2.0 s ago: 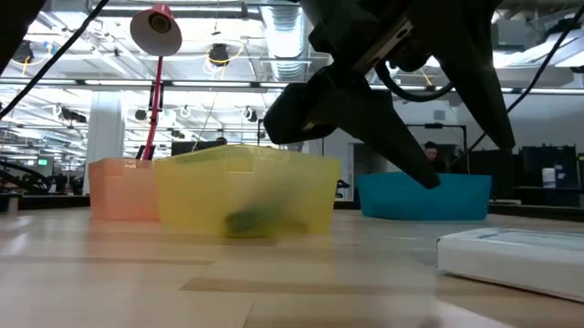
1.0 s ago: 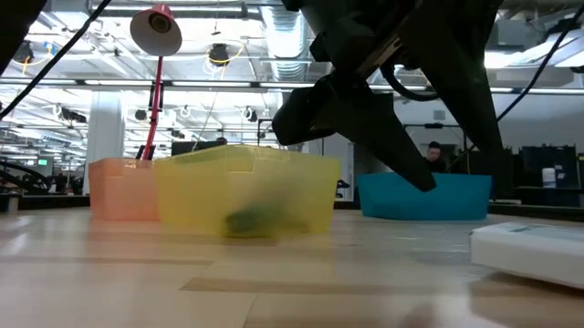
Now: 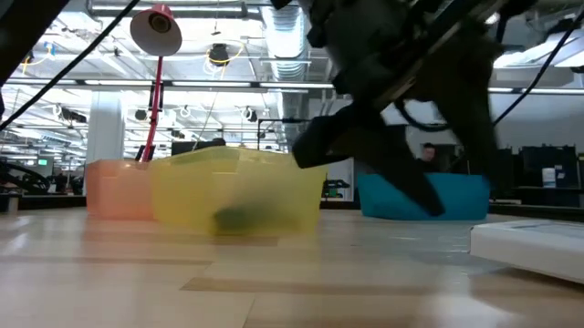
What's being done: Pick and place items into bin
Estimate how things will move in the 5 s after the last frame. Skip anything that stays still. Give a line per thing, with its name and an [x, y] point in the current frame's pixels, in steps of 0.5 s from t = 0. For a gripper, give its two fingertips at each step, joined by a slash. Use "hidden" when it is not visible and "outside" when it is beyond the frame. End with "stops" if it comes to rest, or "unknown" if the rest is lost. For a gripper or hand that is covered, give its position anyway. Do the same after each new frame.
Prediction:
flat white box: [557, 250] [557, 250] [566, 223] [575, 196] [581, 158] hidden hidden hidden hidden hidden hidden
robot's left gripper: [439, 215]/[494, 194] [469, 230]/[535, 203] [520, 248]/outside [541, 247]/outside outside outside outside outside outside outside outside

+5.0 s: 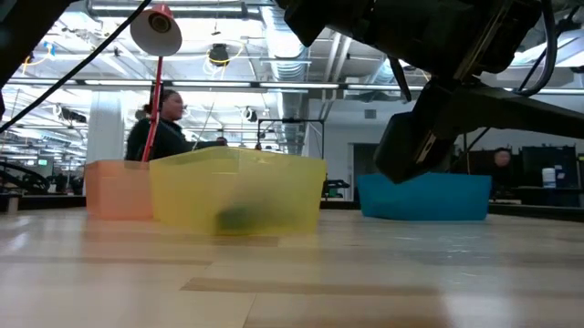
flat white box: hidden hidden hidden [527, 27] [392, 57] [222, 95] [186, 118] [183, 139] [178, 158] [166, 173] [154, 189]
robot's right gripper: outside outside outside outside outside/[334, 0] [224, 91]/[227, 94] [176, 131]/[178, 133] [173, 132]/[184, 139] [183, 94]/[197, 107] [209, 154]/[218, 156] [229, 71]/[231, 73]

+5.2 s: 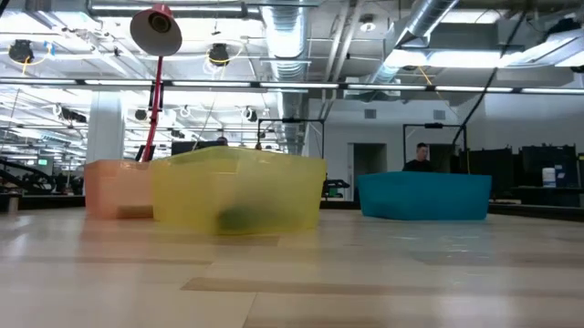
robot's left gripper: outside outside [115, 68]/[112, 52] [129, 26]/[122, 10] [135, 41]/[126, 25] [139, 67]/[131, 54] [140, 70]/[131, 59] stops
robot's right gripper: outside outside [511, 63]/[510, 64] [523, 6]/[522, 7] [514, 21]/[512, 21] [507, 36]/[506, 37] stops

